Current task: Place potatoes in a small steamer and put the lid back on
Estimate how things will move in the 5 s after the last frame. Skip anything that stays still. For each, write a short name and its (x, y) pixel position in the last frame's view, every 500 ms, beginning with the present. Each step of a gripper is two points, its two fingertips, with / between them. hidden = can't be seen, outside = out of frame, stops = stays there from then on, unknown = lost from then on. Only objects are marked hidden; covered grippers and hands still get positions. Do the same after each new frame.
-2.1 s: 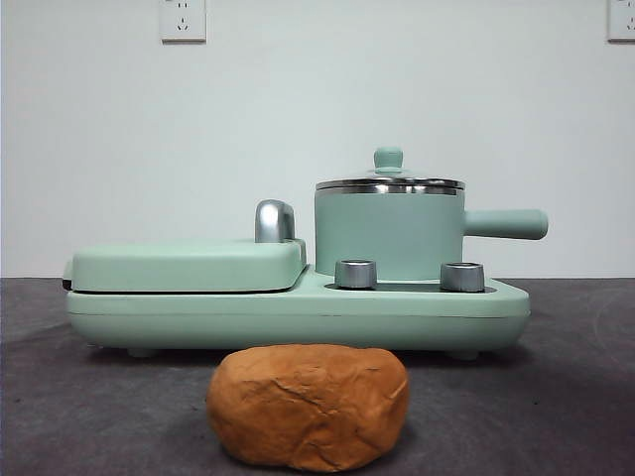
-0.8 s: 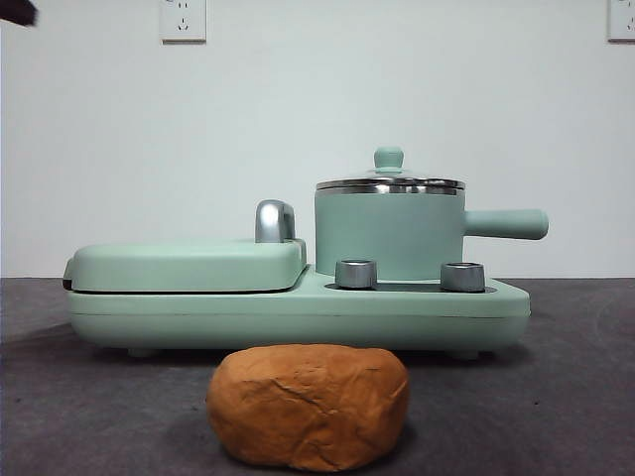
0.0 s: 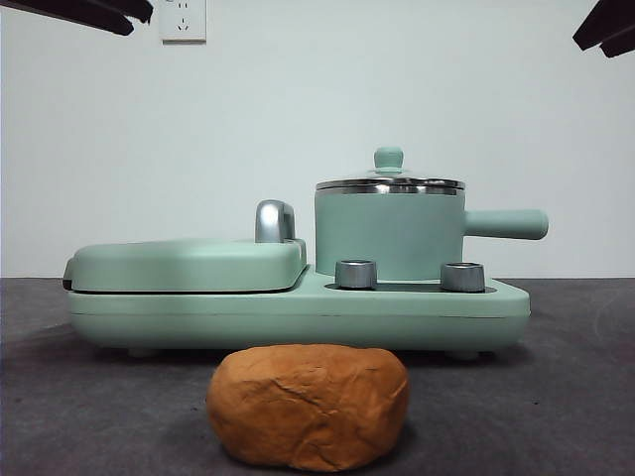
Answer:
glass lid with green knob: (390, 175) (390, 175) (390, 175) (390, 175) (390, 175) (390, 175) (390, 175) (391, 175) (391, 172) (386, 156) (355, 107)
left gripper: (130, 32)/(151, 18) (149, 24)/(171, 10) (232, 59)/(264, 44) (299, 95)/(333, 83) (355, 120)/(389, 111) (373, 157)/(408, 151) (377, 166)/(410, 162) (385, 165)/(405, 163) (385, 162)/(405, 160) (380, 141)/(400, 138) (352, 83)/(372, 81)
right gripper: (577, 45)/(605, 54) (578, 45)/(607, 55) (574, 39)/(606, 52) (570, 32)/(603, 45) (570, 31)/(602, 44) (570, 31)/(602, 44) (570, 32)/(603, 45) (572, 36)/(605, 50) (575, 40)/(607, 54) (577, 45)/(609, 59) (579, 47)/(611, 61)

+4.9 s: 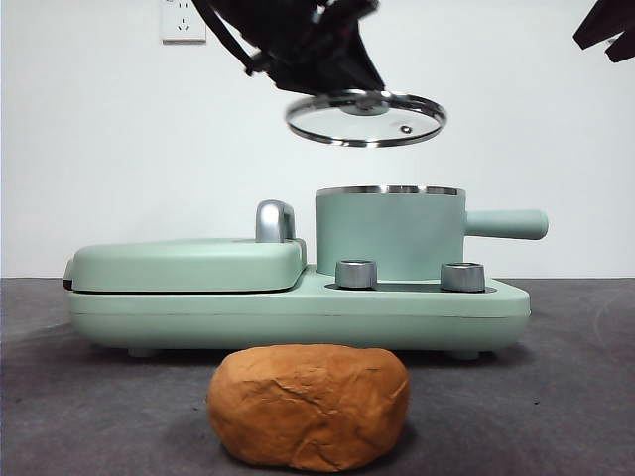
glass lid with green knob: (366, 112) (313, 88) (213, 95) (127, 68) (92, 56) (88, 52) stops
brown potato: (308, 408) (308, 408) (308, 408) (308, 408) (308, 408) (307, 402) (304, 400) (330, 317) (394, 129) (404, 133) (393, 171)
left gripper: (363, 90)/(383, 88) (309, 55)/(331, 52) (216, 61)/(240, 57) (133, 31)/(159, 26) (96, 14)/(121, 9) (93, 10)/(118, 4) stops
right gripper: (577, 45)/(609, 59) (584, 54)/(616, 69) (554, 52)/(579, 72) (499, 90)/(515, 114) (413, 207)/(422, 219) (333, 347)/(354, 336) (310, 416)/(344, 396) (338, 332)/(379, 316) (386, 129)/(443, 127) (393, 133)/(441, 133) (383, 172)/(423, 172)

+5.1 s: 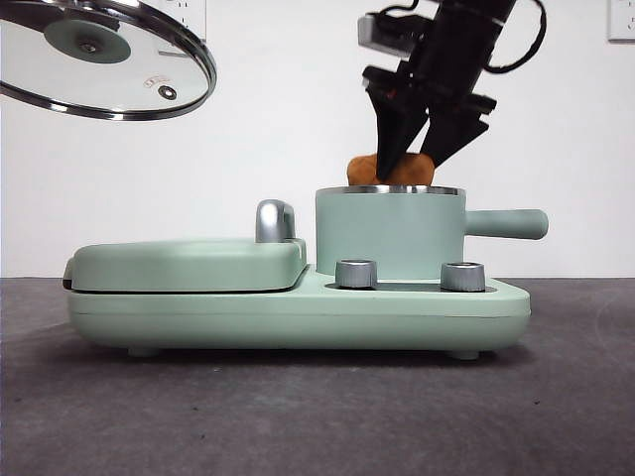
glass lid with green knob: (85, 53) (85, 53) (85, 53) (97, 51) (115, 49) (206, 77) (296, 125) (361, 131) (382, 141) (386, 164) (388, 170)
left gripper: (90, 12)/(115, 6) (90, 12)/(115, 6) (90, 12)/(115, 6) (102, 12)/(127, 6) (121, 12)/(146, 7) (209, 53)/(233, 48) (292, 106)/(314, 103) (356, 115)/(377, 111) (376, 128)/(396, 124) (381, 153)/(400, 150) (383, 161)/(403, 159)
right gripper: (381, 179)/(420, 179) (383, 220)/(412, 218) (377, 212)/(412, 213) (421, 129)/(466, 138) (488, 116)/(539, 129) (522, 85)/(568, 103) (535, 78)/(581, 96) (538, 83)/(584, 101) (542, 92)/(589, 109) (546, 99)/(593, 116) (548, 103)/(595, 120)

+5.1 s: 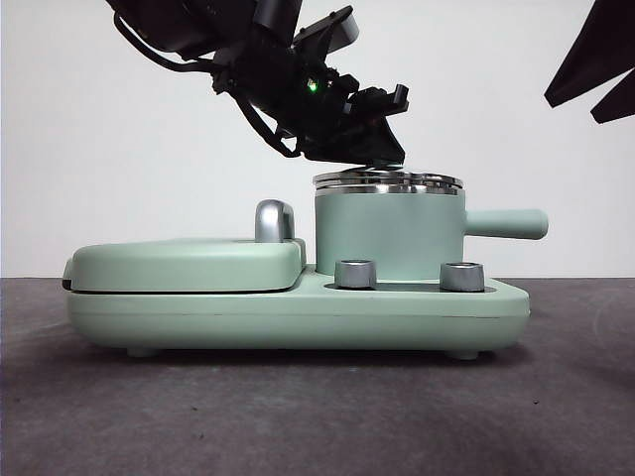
left gripper: (383, 162)/(403, 160) (385, 164)/(404, 161) (384, 164)/(404, 161) (383, 165)/(406, 163) (378, 168)/(411, 164) (346, 126)/(384, 112) (253, 111)/(292, 90) (144, 108)/(186, 81) (74, 108)/(119, 72) (80, 93)/(90, 86) (74, 87)/(83, 82)
right gripper: (549, 103)/(595, 120) (551, 108)/(598, 124) (552, 110)/(599, 126) (554, 113)/(601, 128) (556, 114)/(601, 130) (556, 109)/(603, 125) (558, 111)/(605, 128) (561, 116)/(606, 134) (570, 128)/(615, 145) (591, 133)/(605, 138) (592, 133)/(603, 137)

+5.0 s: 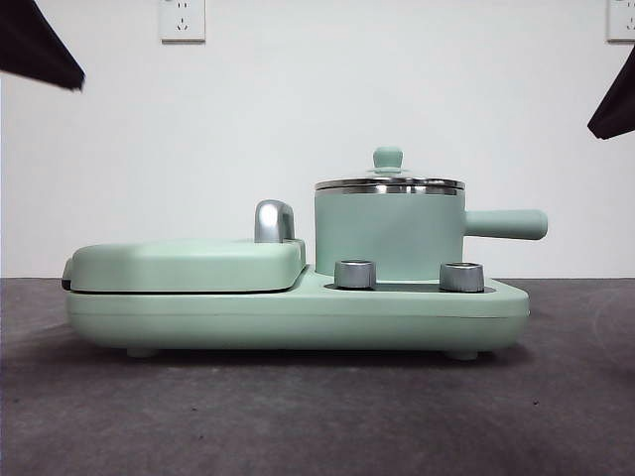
right gripper: (592, 133)/(603, 137) (592, 133)/(603, 137) (590, 130)/(601, 134) (600, 126)/(609, 130) (630, 117)/(633, 123) outside outside outside outside outside outside

